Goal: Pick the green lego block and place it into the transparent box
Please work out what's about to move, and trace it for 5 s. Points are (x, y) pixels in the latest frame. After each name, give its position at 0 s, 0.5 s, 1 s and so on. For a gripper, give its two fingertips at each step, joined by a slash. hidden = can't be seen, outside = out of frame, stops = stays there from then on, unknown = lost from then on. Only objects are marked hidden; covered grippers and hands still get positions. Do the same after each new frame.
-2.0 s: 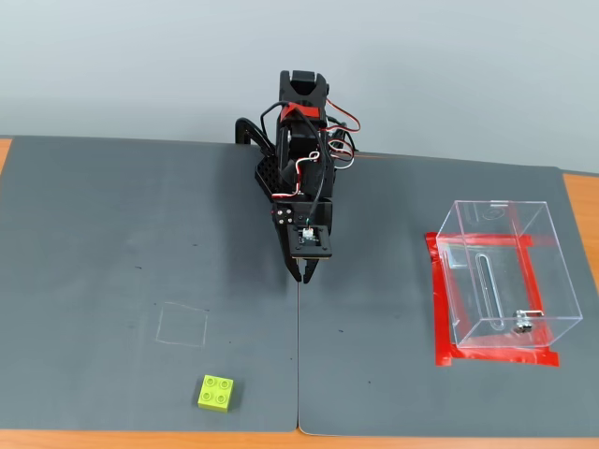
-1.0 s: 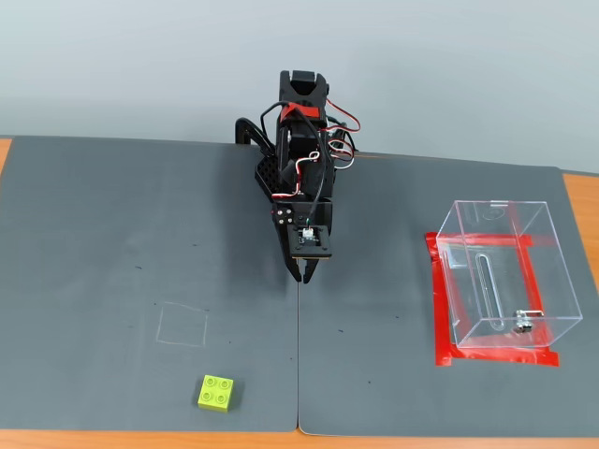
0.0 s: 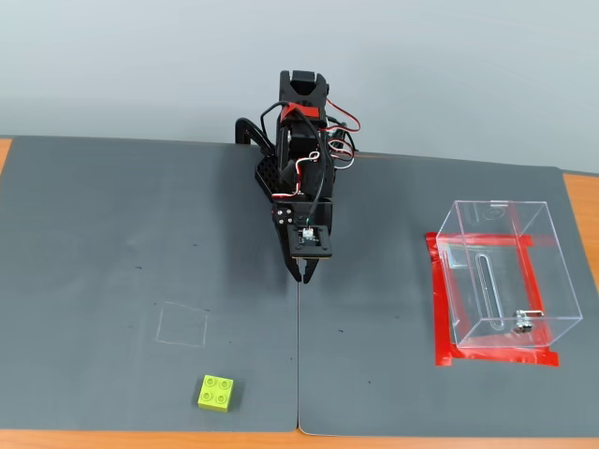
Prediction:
gripper: (299, 283)/(299, 283) (299, 283)/(299, 283) (299, 283)/(299, 283) (299, 282)/(299, 282) (258, 266)/(258, 266) (235, 268)/(235, 268) (208, 297)/(182, 288) (189, 322)/(144, 307) (196, 354)/(142, 341) (206, 375)/(151, 367) (210, 383)/(155, 380)

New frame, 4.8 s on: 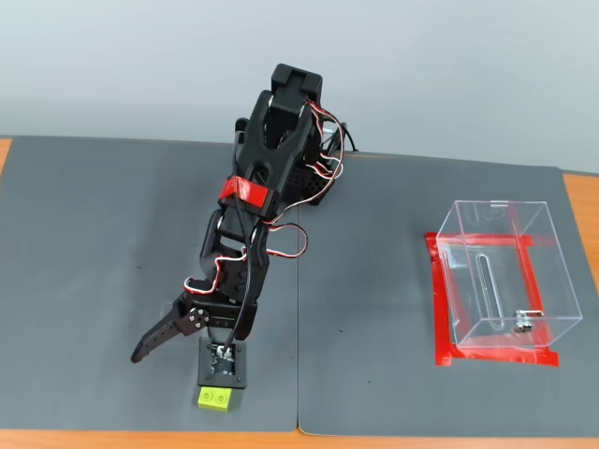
green lego block: (215, 393) (215, 393) (215, 393) (215, 393) (215, 393) (215, 393) (215, 393) (215, 393) (225, 390) (295, 372) (438, 320)
gripper: (207, 382)/(151, 378) (220, 387)/(165, 380) (227, 391)/(174, 383) (230, 399)/(177, 392) (228, 404)/(177, 398) (228, 407)/(177, 400) (229, 404)/(187, 398) (229, 405)/(205, 401) (232, 404)/(213, 401) (299, 384)/(277, 385) (449, 333)/(433, 342)

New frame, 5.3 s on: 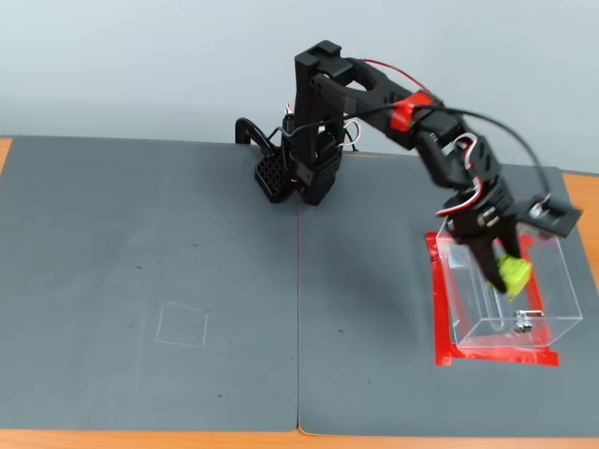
green lego block: (511, 275) (543, 225) (533, 270) (524, 314) (523, 323) stops
gripper: (515, 280)/(506, 293) (546, 227)/(544, 240) (536, 225)/(534, 239) (534, 231)/(529, 252) (497, 258)/(497, 258) (382, 278)/(381, 279) (329, 272)/(328, 272) (301, 277)/(301, 277) (298, 284)/(298, 284) stops

